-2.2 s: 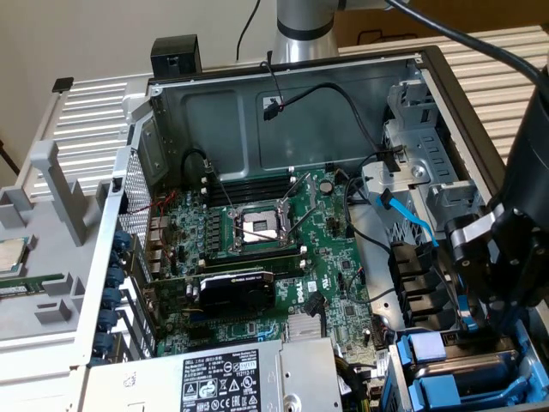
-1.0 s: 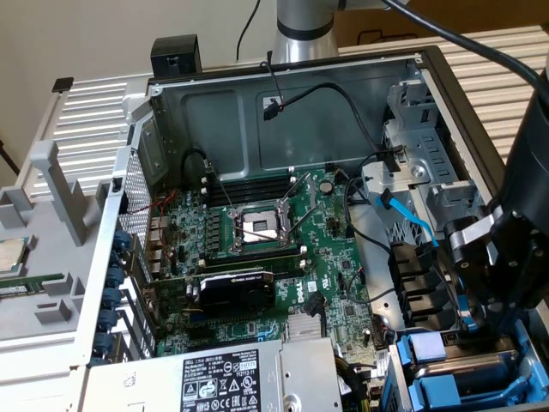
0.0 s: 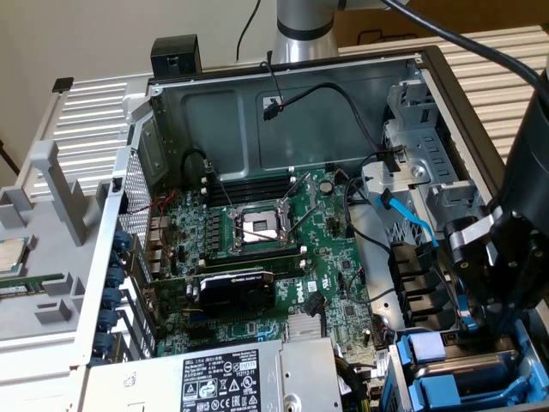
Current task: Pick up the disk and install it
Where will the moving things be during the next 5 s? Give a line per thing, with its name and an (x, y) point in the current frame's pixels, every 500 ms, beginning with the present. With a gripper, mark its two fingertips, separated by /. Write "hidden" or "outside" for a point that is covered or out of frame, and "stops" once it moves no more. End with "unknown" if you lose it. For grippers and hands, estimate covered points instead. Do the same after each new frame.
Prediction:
black robot gripper: (497, 335)/(492, 328) (496, 335)/(491, 328) (496, 336)/(491, 329) (496, 336)/(491, 329) (496, 338)/(491, 331) (496, 338)/(491, 331) (497, 337)/(491, 331) (499, 332)/(494, 325) (497, 329)/(491, 322) (491, 329)/(486, 322) (483, 330)/(478, 323)

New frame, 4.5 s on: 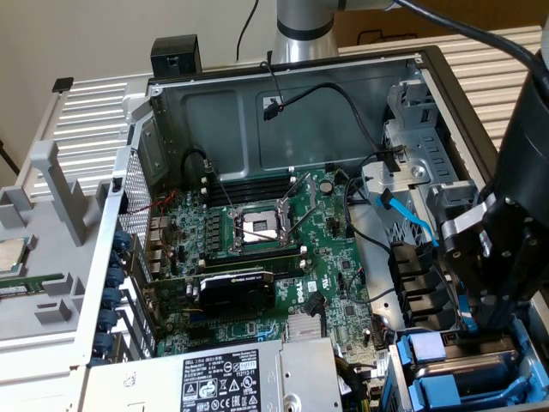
black robot gripper: (491, 329)/(486, 322) (483, 330)/(478, 323) (479, 331)/(474, 324) (477, 331)/(472, 324) (476, 333)/(471, 326) (475, 335)/(470, 328) stops

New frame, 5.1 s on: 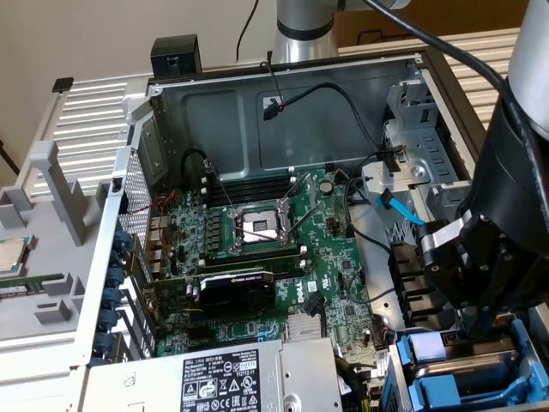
black robot gripper: (473, 338)/(468, 331) (473, 337)/(468, 331) (473, 337)/(468, 330) (476, 329)/(471, 323) (481, 319)/(476, 312) (486, 315)/(480, 308) (490, 313)/(484, 306) (494, 312)/(488, 305) stops

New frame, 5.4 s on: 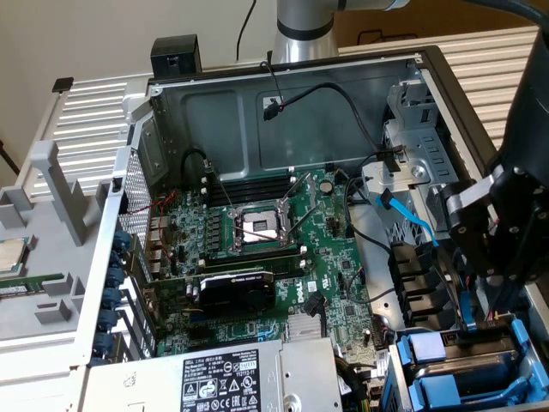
black robot gripper: (497, 312)/(492, 305) (490, 318)/(485, 311) (484, 324)/(479, 317) (479, 329)/(474, 322) (476, 331)/(471, 324) (473, 333)/(468, 326) (470, 336)/(465, 329) stops

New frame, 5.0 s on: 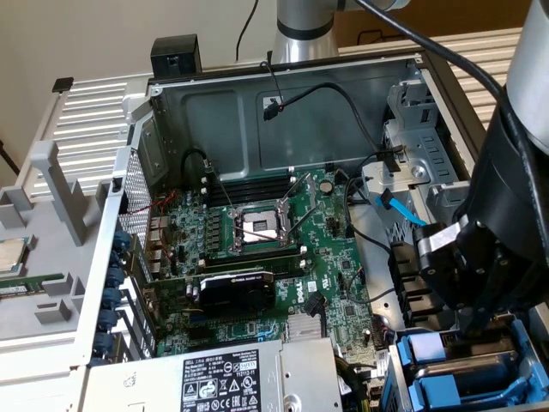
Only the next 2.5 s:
black robot gripper: (468, 338)/(464, 331) (468, 338)/(464, 331) (471, 335)/(466, 328) (474, 329)/(469, 322) (483, 318)/(477, 311) (491, 307)/(486, 300)

